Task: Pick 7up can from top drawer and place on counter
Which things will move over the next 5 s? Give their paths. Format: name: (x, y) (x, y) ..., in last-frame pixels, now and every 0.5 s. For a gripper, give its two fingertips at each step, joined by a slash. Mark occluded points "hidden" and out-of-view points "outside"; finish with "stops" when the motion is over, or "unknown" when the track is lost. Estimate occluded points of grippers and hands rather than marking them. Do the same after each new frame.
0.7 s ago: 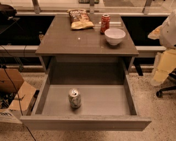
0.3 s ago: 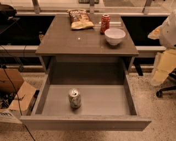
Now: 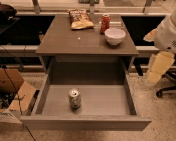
silver-green 7up can: (75, 98) (75, 98) (75, 98) (75, 98) (75, 98) (75, 98) (75, 98) (75, 98) (75, 99) (76, 99) (85, 87)
robot gripper with yellow fingers: (148, 84)/(144, 39) (133, 88)/(132, 47) (124, 90)/(123, 52) (118, 92)/(118, 56) (107, 96)/(109, 63) (95, 100)/(99, 72) (85, 104)/(89, 78) (76, 109)/(80, 84) (70, 108)/(74, 90) (69, 104)/(72, 91) (77, 91)/(80, 79)

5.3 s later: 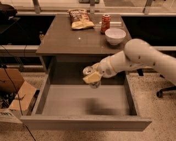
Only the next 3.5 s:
silver-green 7up can: (92, 77) (94, 58) (95, 39) (93, 38) (91, 38) (88, 37) (84, 36) (84, 37)
robot gripper with yellow fingers: (84, 80)/(87, 69) (86, 59)/(90, 48) (88, 38)/(92, 28) (85, 37)/(90, 28) (83, 36)/(88, 28) (81, 35)/(85, 28) (77, 33)/(82, 28) (75, 35)/(80, 28)

